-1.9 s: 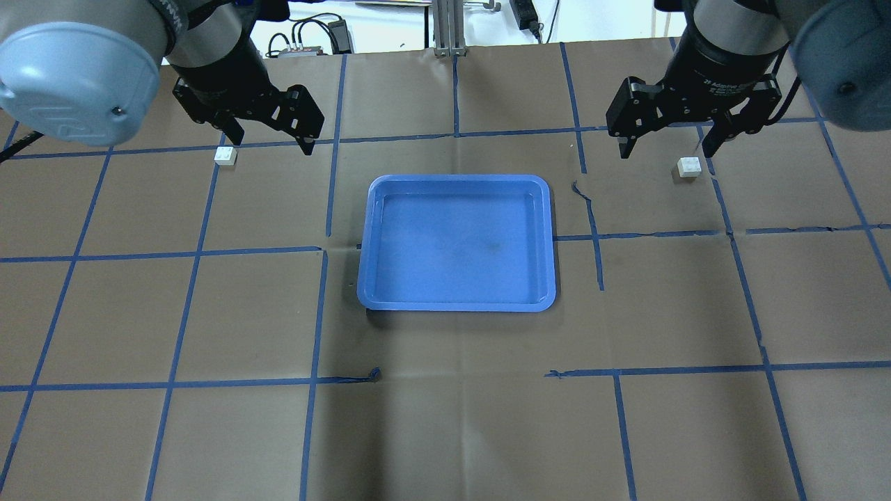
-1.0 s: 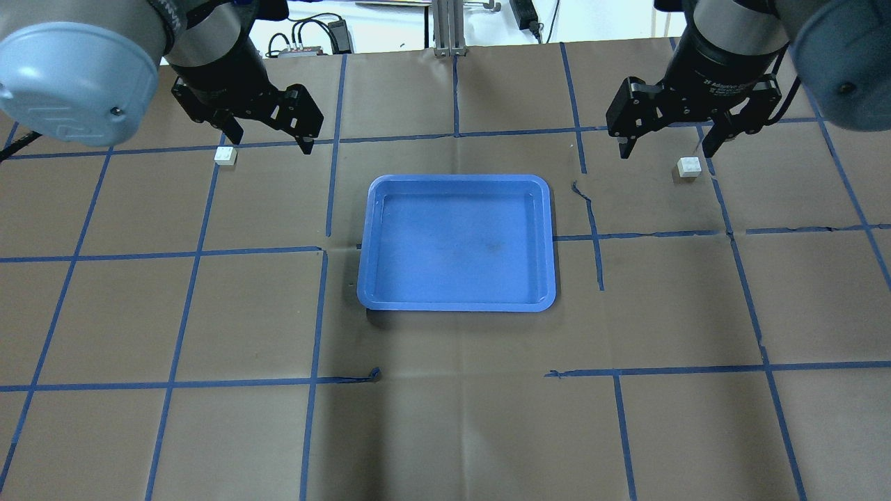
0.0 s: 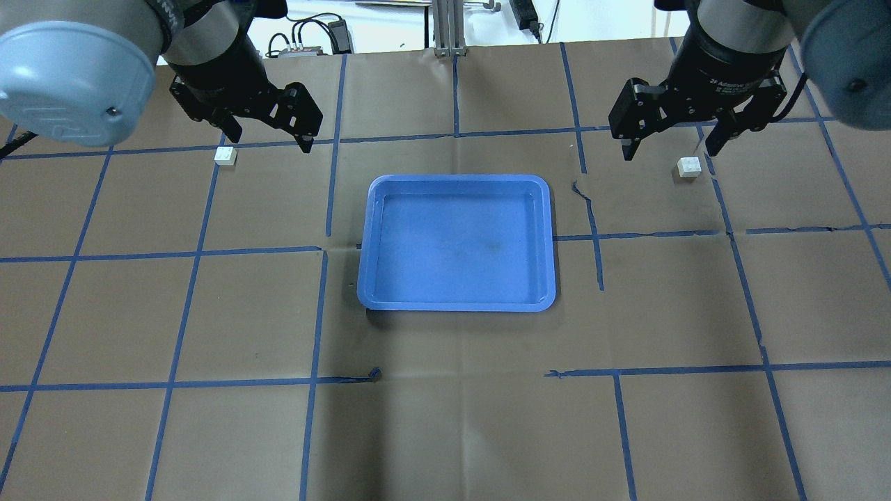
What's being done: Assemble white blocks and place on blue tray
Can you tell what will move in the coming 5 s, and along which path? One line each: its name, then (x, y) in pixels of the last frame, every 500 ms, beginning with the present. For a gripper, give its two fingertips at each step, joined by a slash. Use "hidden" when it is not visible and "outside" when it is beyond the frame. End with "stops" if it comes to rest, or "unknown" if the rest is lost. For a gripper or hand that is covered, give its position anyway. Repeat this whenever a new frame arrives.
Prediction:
robot's left gripper: (242, 138)/(307, 146) (241, 138)/(306, 146) (243, 136)/(304, 153) (252, 138)/(292, 176) (246, 138)/(260, 187) (198, 143)/(198, 191) (182, 140)/(176, 185) (193, 145)/(188, 188) (203, 138)/(197, 180) (212, 130)/(203, 169) (226, 137)/(216, 175)
robot's right gripper: (633, 163)/(704, 145) (685, 174)/(726, 124) (774, 157)/(781, 99) (807, 144)/(797, 89) (787, 122)/(772, 73) (750, 141)/(736, 99) (727, 160)/(714, 120) (713, 175)/(702, 135) (706, 188)/(694, 148) (701, 195)/(690, 156) (699, 194)/(689, 159)

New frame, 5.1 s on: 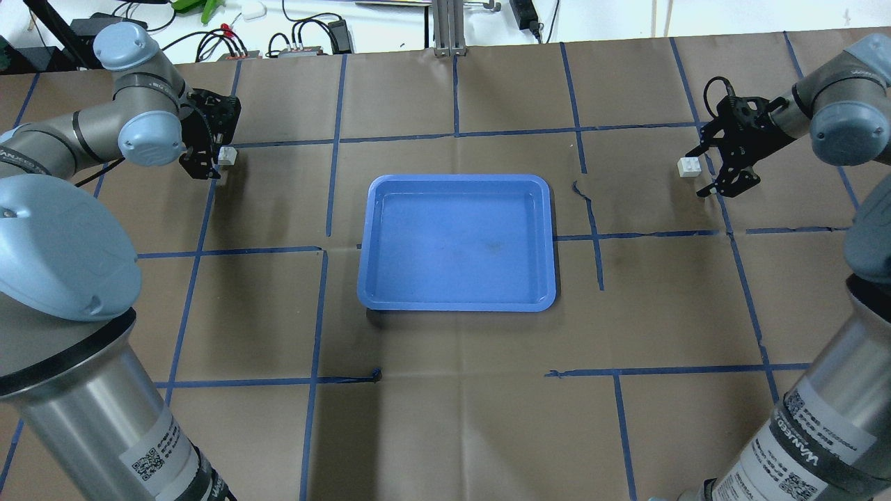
white block: (226, 157) (226, 157) (235, 148) (320, 154) (404, 190) hidden hidden hidden (447, 252) stops
white block: (689, 167) (689, 167) (689, 170) (694, 159) (698, 146) (688, 144) (660, 163) (636, 175) (597, 185) (569, 197) (518, 214)
robot's left gripper: (228, 141)/(218, 177) (228, 152)/(223, 172) (236, 145)/(233, 159) (319, 149)/(317, 164) (406, 182)/(404, 198) (431, 216)/(432, 233) (449, 232)/(450, 249) (449, 244)/(449, 262) (444, 219)/(445, 260) (399, 190)/(405, 236) (355, 168)/(378, 216)
robot's right gripper: (699, 193)/(689, 158) (698, 186)/(690, 159) (695, 180)/(691, 165) (700, 170)/(696, 155) (705, 157)/(701, 141) (695, 155)/(690, 138) (669, 174)/(663, 157) (634, 189)/(628, 172) (604, 195)/(599, 179) (562, 214)/(560, 197) (511, 231)/(510, 213)

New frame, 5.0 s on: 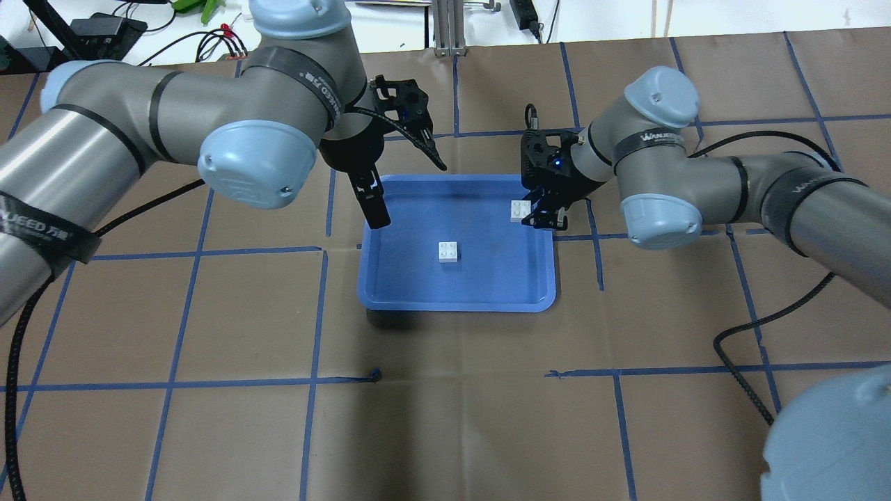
white block: (521, 212) (487, 239) (475, 249) (471, 252) stops
robot's left gripper: (358, 170)/(379, 218) (303, 151)/(351, 186) (252, 155)/(319, 165) (246, 156)/(315, 161) (246, 154)/(314, 159) stops
robot's right gripper: (514, 229)/(514, 211) (491, 251)/(492, 233) (480, 260)/(481, 243) (476, 264)/(476, 246) (475, 263)/(476, 246) (471, 261)/(472, 243) (470, 262)/(472, 244) (470, 262)/(472, 245) (467, 267)/(469, 240) (467, 272)/(471, 229) (470, 262)/(474, 217)

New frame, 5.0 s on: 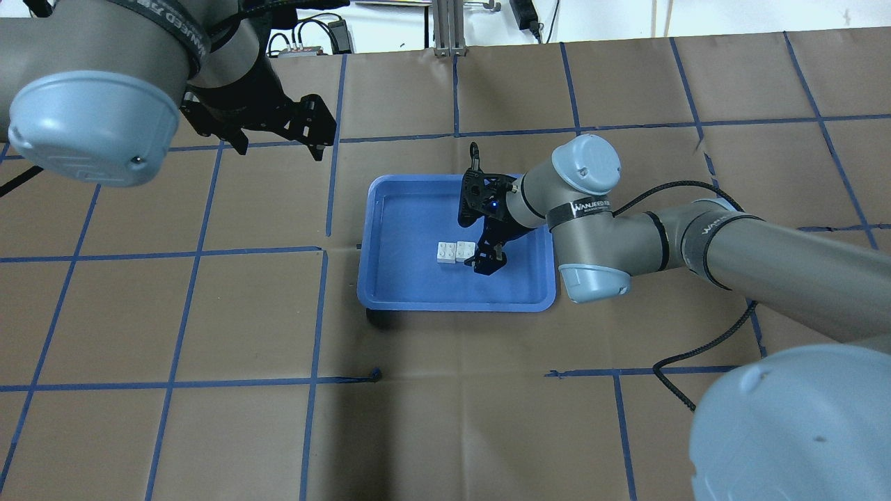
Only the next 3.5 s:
robot's right gripper: (469, 263)/(474, 218) (477, 255)/(483, 210) (493, 236)/(500, 191) (533, 208)/(543, 163) (550, 190)/(581, 153) (575, 188)/(627, 168) (602, 160)/(665, 150) (620, 146)/(691, 138)

